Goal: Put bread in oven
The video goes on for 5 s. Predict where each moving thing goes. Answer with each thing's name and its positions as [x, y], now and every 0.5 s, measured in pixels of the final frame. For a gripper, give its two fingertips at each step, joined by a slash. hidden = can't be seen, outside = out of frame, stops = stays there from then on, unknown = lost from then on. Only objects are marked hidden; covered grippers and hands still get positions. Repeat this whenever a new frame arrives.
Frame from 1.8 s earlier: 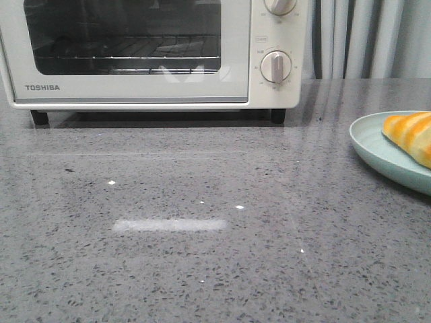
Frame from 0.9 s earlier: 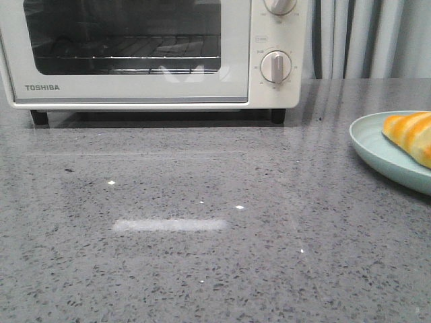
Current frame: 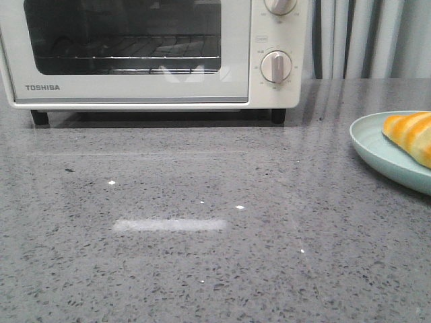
oven door with glass window: [127, 50] [127, 50] [127, 50] [127, 50] [127, 50] [127, 50] [127, 50] [127, 50] [127, 50] [125, 51] [124, 99]

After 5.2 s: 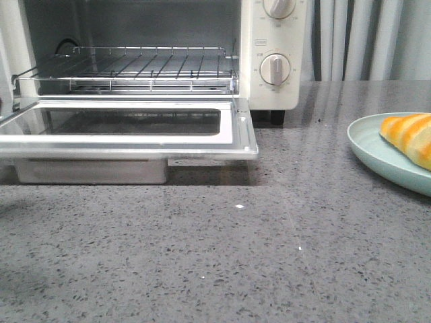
striped croissant bread: [414, 137] [414, 137] [414, 137] [414, 137] [414, 137] [414, 137] [414, 137] [414, 135] [414, 131] [419, 36] hidden
black gripper: outside outside outside outside outside [430, 114]/[430, 108] [426, 139]/[430, 129] [430, 133]/[430, 128] [430, 132]/[430, 125] outside outside

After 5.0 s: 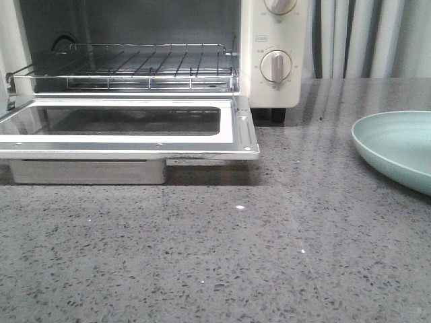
striped croissant bread: hidden [399, 1] [324, 7] [249, 13] [188, 23] [165, 35] [166, 39] [166, 38] [167, 39] [171, 48] [173, 55]
black gripper: outside outside outside outside outside [163, 21]/[176, 13] [162, 27]/[176, 17] [157, 27]/[176, 16] [153, 29]/[179, 14] [144, 28]/[179, 10] [133, 14]/[172, 3]

